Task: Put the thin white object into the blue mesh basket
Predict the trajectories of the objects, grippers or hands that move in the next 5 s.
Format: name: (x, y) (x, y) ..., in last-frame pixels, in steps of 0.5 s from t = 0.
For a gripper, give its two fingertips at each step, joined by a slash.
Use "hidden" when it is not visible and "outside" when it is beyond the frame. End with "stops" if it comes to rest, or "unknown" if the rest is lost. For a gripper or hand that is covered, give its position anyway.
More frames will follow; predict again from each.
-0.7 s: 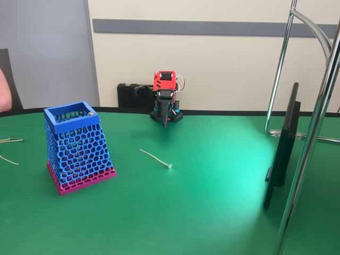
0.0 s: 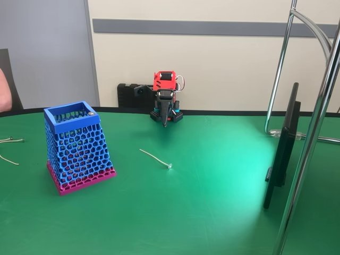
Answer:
black robot gripper: (164, 126)/(165, 126) (164, 126)/(165, 126) (164, 126)/(165, 127) (165, 127)/(166, 127) (169, 131)/(171, 130) (171, 138)/(172, 138) (163, 152)/(168, 151) (163, 161)/(168, 159) (163, 165)/(168, 162) stops

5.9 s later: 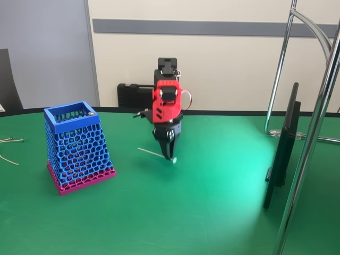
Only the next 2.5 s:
thin white wick with metal tab: (158, 155) (121, 115) (88, 86) (81, 96) hidden hidden
black robot gripper: (169, 160)/(171, 158) (131, 112)/(131, 114) (96, 76)/(96, 81) (80, 77)/(84, 89) (88, 62)/(94, 71) (129, 62)/(132, 74)

